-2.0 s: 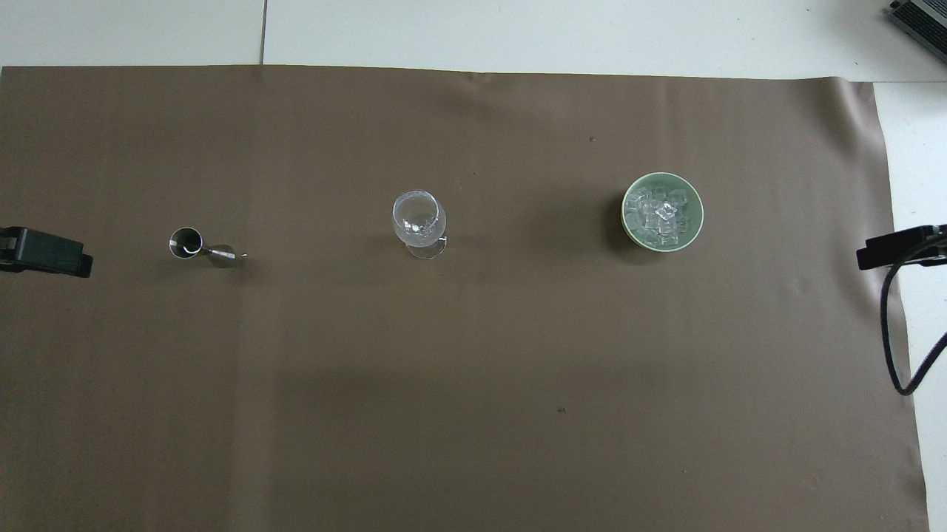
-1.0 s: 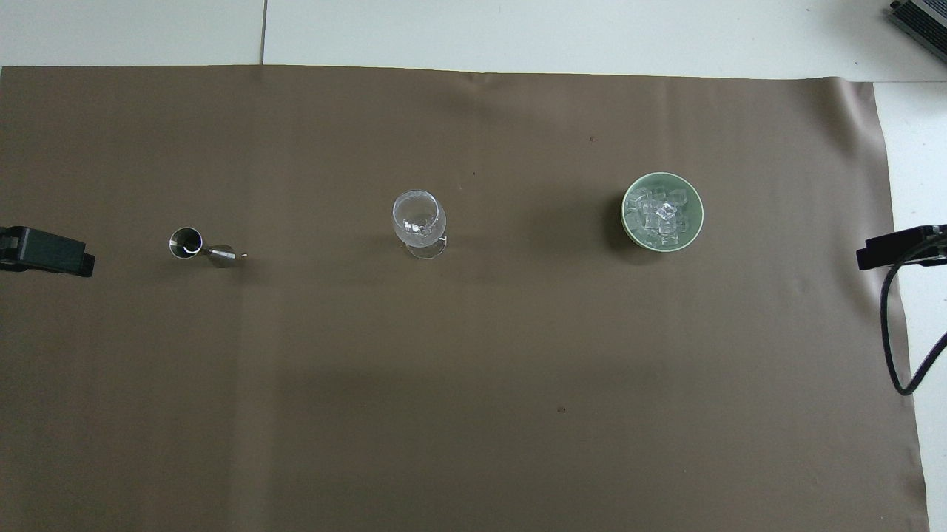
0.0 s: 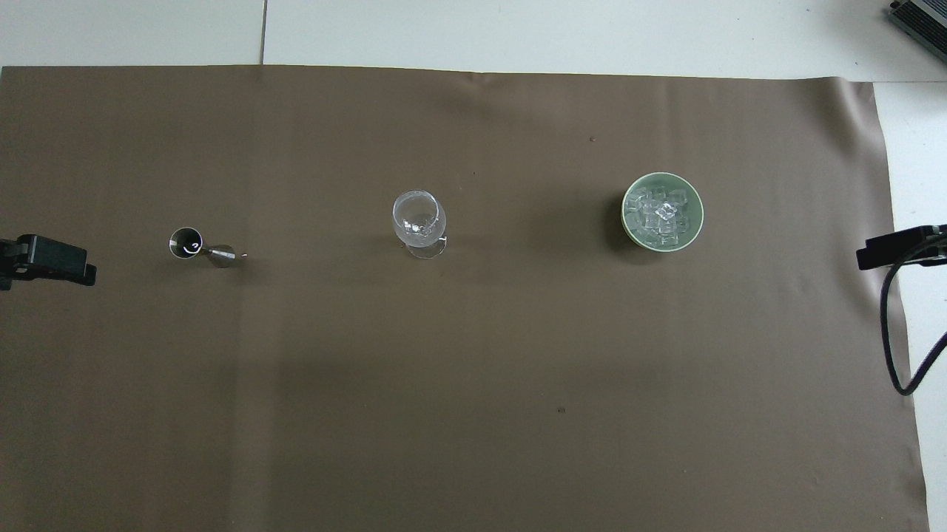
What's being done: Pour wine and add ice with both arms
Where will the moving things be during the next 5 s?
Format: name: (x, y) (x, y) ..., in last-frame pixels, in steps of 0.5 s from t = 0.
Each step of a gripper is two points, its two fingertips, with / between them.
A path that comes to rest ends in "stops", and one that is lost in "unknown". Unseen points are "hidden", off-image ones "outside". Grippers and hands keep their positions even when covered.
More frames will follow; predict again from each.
robot's left gripper: (83, 274)/(4, 279) (82, 296)/(12, 319) (99, 289)/(45, 335) (117, 272)/(84, 327) (123, 262)/(101, 320) (115, 252)/(105, 311) (124, 245)/(127, 302) (146, 250)/(151, 302) (175, 245)/(181, 297) (193, 232)/(201, 284) (201, 231)/(210, 282)

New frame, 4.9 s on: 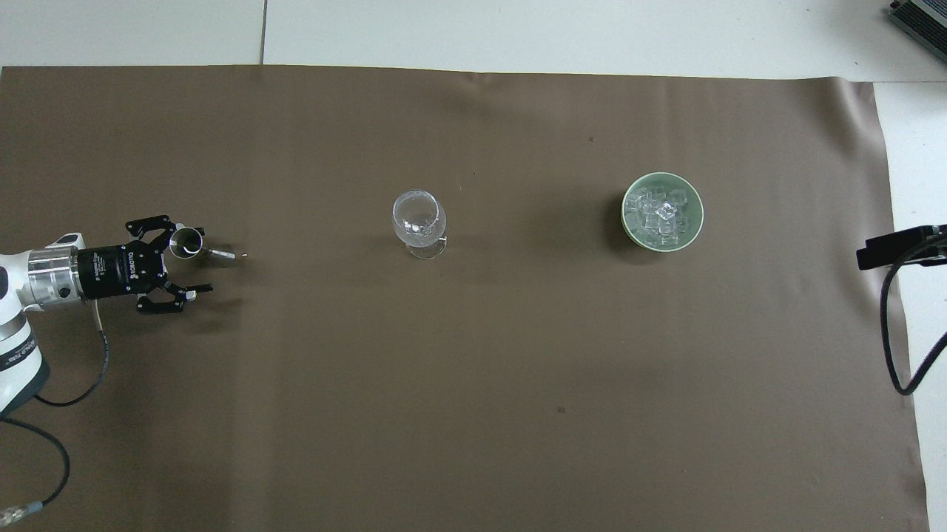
steel jigger: (204, 248) (204, 248) (204, 249) (205, 254) (208, 255) (213, 249) (223, 226) (253, 210) (295, 203) (330, 198) (346, 196)
robot's left gripper: (201, 231)/(209, 282) (208, 236)/(215, 274) (209, 238)/(215, 271) (214, 248)/(216, 260) (214, 248)/(217, 260) (223, 243)/(225, 255) (232, 220)/(234, 232) (261, 202)/(262, 216) (305, 196)/(306, 211) (338, 191)/(340, 206) (345, 189)/(347, 205)

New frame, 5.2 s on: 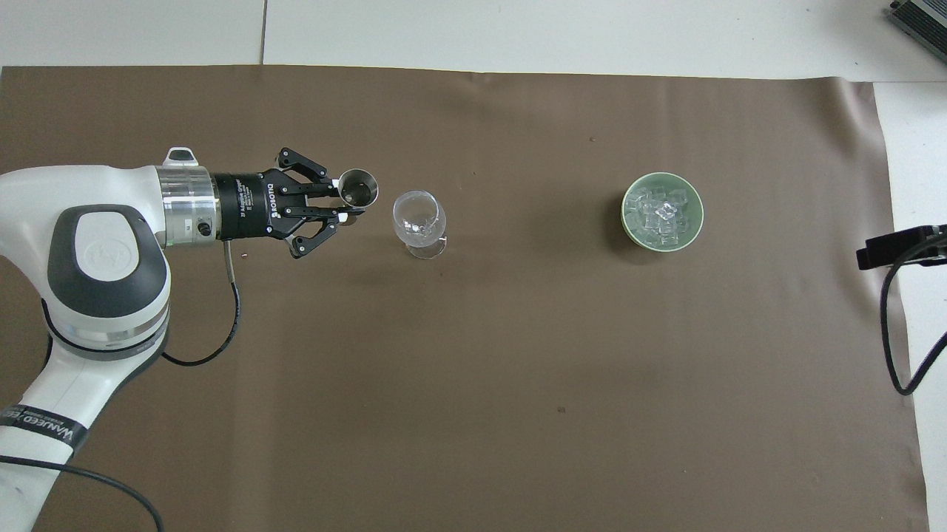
steel jigger: (352, 195) (370, 194) (376, 188) (376, 188) (380, 188) (383, 188) (384, 187) (388, 185) (383, 181) stops
robot's left gripper: (355, 189)/(358, 204) (372, 186)/(375, 201) (374, 178)/(378, 193) (370, 178)/(374, 193) (374, 176)/(378, 191) (374, 173)/(376, 188) (376, 171)/(378, 187) (380, 168)/(380, 183) (374, 162)/(374, 177) (369, 155)/(368, 169) (371, 155)/(370, 170)

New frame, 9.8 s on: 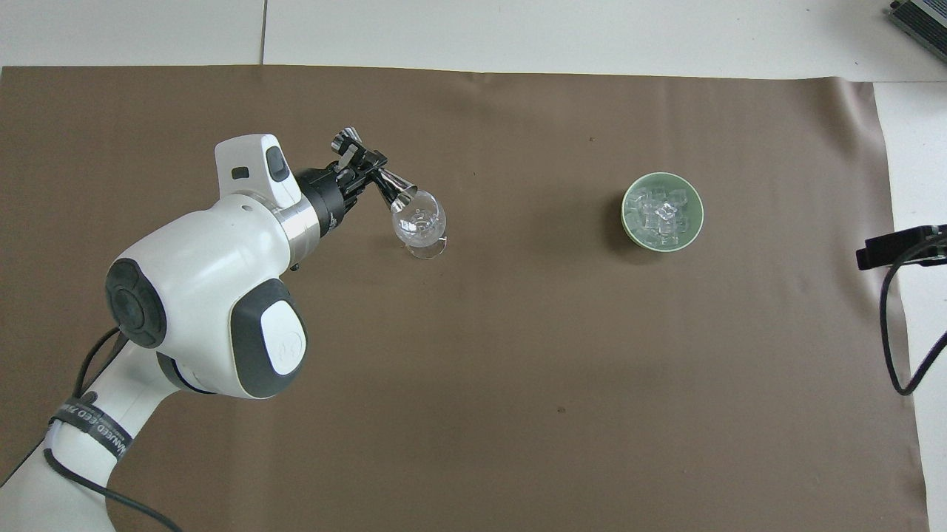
steel jigger: (385, 177) (385, 177) (385, 177) (385, 183) (365, 198) (346, 215) (311, 238) (282, 242) (260, 238) (244, 229) (225, 217)
robot's left gripper: (379, 153)/(373, 165) (379, 153)/(373, 165) (379, 153)/(373, 165) (379, 158)/(373, 170) (366, 180)/(362, 194) (341, 196)/(339, 211) (313, 234)/(311, 249) (286, 238)/(285, 252) (272, 236)/(271, 250) (254, 229)/(252, 242) (237, 213)/(236, 226)
robot's right gripper: (946, 252)/(864, 258) (944, 252)/(862, 259) (940, 249)/(857, 256) (938, 249)/(856, 256) (937, 249)/(855, 256) (919, 234)/(837, 243) (823, 209)/(752, 216) (752, 192)/(691, 198) (700, 193)/(643, 197) (700, 203)/(645, 192) (693, 216)/(644, 193)

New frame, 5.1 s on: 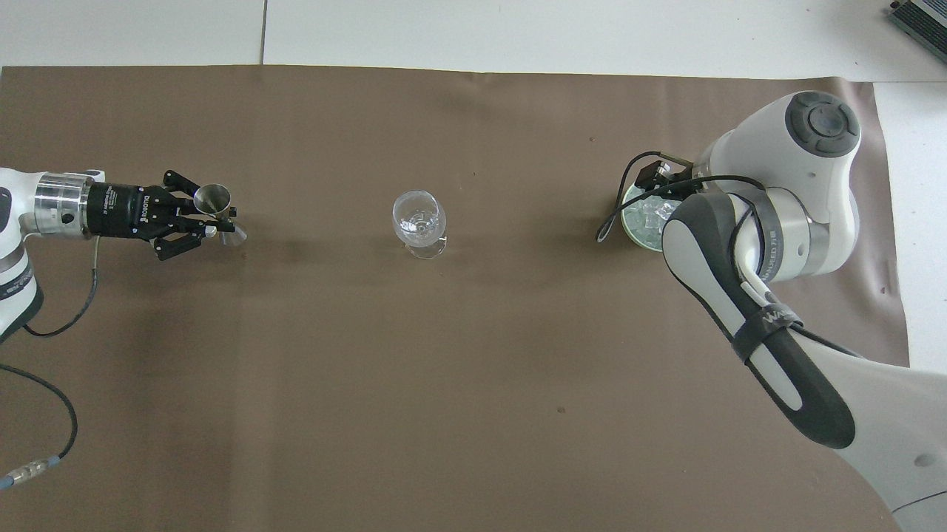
steel jigger: (220, 214) (215, 213) (209, 213) (205, 219) (204, 223) (203, 229) (204, 234) (206, 237) stops
clear ice cube: (666, 210) (666, 210) (666, 210) (666, 210) (666, 210) (664, 209) (661, 206) (654, 193) (642, 173) hidden (425, 223)
robot's left gripper: (233, 212)/(232, 224) (227, 210)/(226, 223) (221, 209)/(220, 222) (216, 216)/(215, 228) (218, 219)/(217, 232) (213, 226)/(213, 238) (214, 228)/(214, 240) (217, 234)/(216, 246) (217, 232)/(216, 247) (213, 226)/(212, 256) (207, 222)/(203, 267)
robot's right gripper: (693, 217)/(644, 193) (695, 216)/(653, 195) (686, 215)/(648, 192) (682, 215)/(649, 191) (679, 214)/(648, 191) (674, 212)/(650, 195) (667, 209)/(655, 200) (666, 201)/(653, 193) (612, 165)/(598, 156) (510, 179)/(492, 174) (452, 196)/(433, 196)

